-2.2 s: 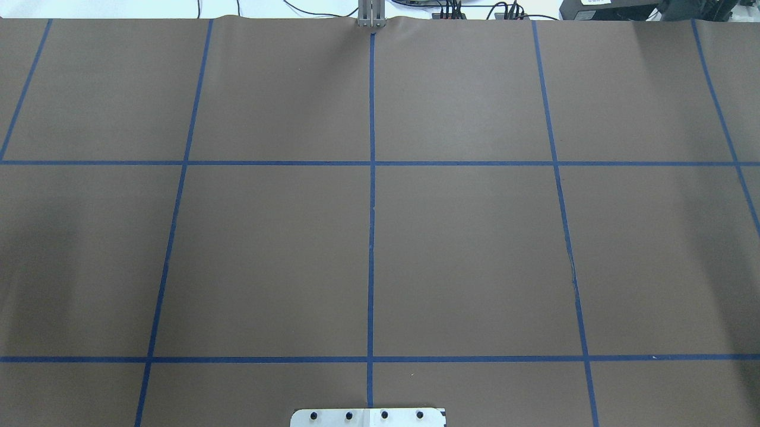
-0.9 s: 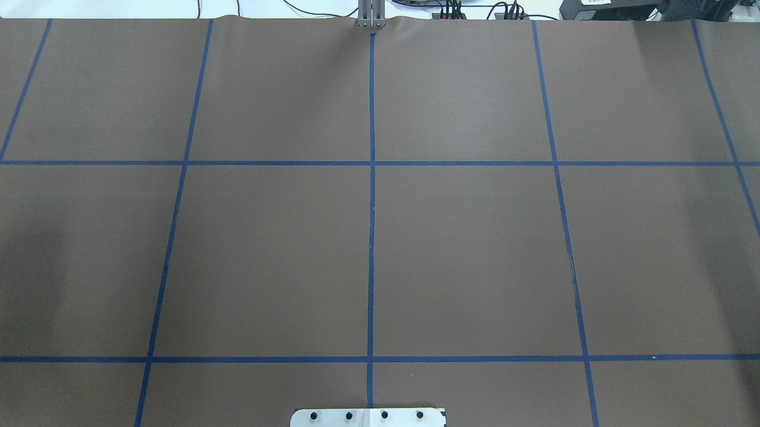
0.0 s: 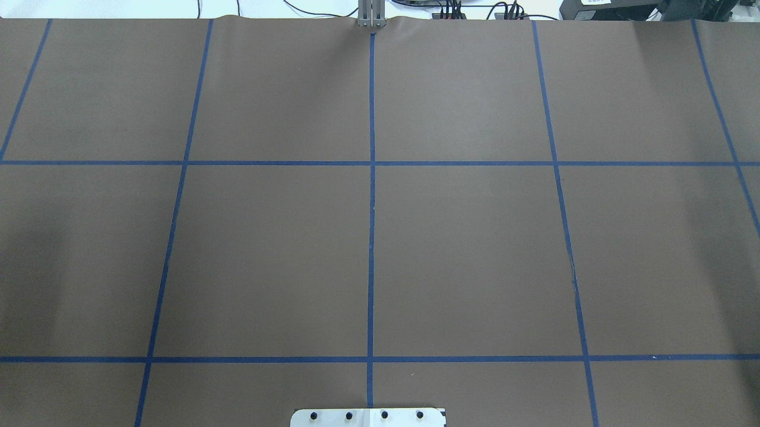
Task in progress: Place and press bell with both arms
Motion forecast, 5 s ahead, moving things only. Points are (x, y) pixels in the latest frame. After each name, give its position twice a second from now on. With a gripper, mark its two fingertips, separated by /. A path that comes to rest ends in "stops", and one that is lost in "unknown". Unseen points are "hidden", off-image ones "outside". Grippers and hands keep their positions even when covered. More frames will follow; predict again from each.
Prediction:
light blue bell: hidden hidden hidden hidden (13, 292) (151, 214) (253, 196) (347, 189) (361, 193) (371, 199) (374, 206)
robot's left gripper: outside outside outside outside outside/(18, 305) (134, 205)/(164, 213) (281, 182)/(313, 185) (336, 192)/(367, 192) (349, 197)/(379, 194) (356, 202)/(386, 199) (361, 210)/(391, 207)

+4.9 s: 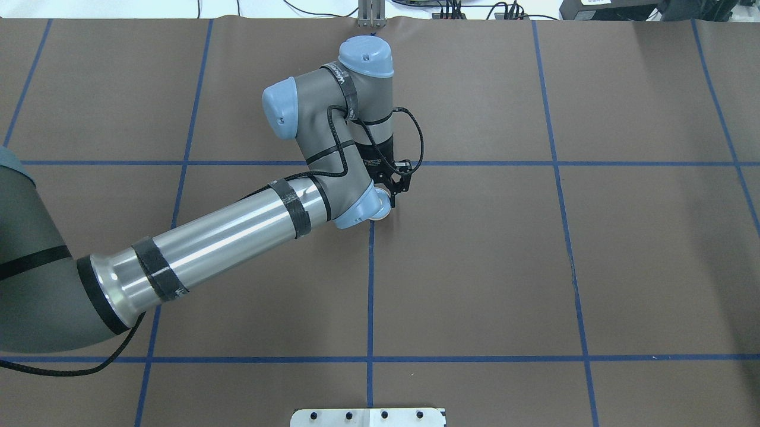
robot's left gripper: (360, 208)/(390, 206) (358, 208)/(393, 205) (350, 180)/(391, 174) (267, 184)/(311, 176) (137, 182)/(182, 174) (45, 179)/(89, 178) (27, 178)/(72, 179) stops
robot's right gripper: outside outside outside (739, 147)/outside (582, 147)/(626, 147) (440, 196)/(482, 197) (386, 206)/(402, 206) (379, 203)/(379, 203) (378, 204)/(378, 204) (374, 202)/(374, 202) (372, 202)/(372, 202)

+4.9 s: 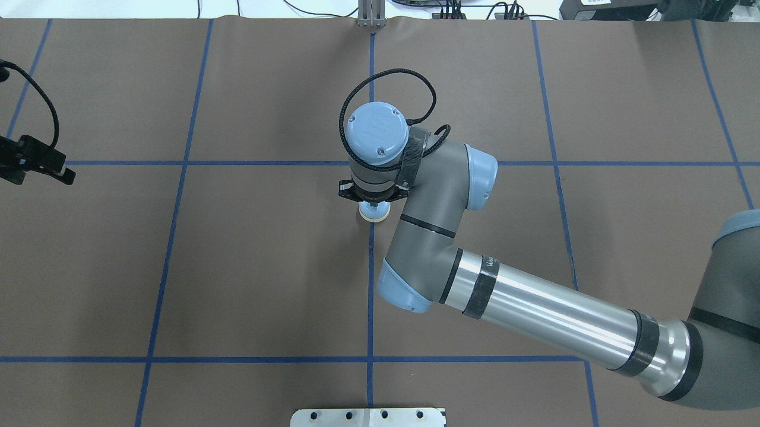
robot's left gripper: (24, 179)/(71, 179) (23, 179)/(71, 179) (17, 177)/(63, 181) outside outside outside outside outside stops
robot's right gripper: (373, 203)/(373, 203) (370, 194)/(370, 194) (445, 182)/(445, 182) (586, 159)/(587, 159) outside outside outside outside outside outside outside

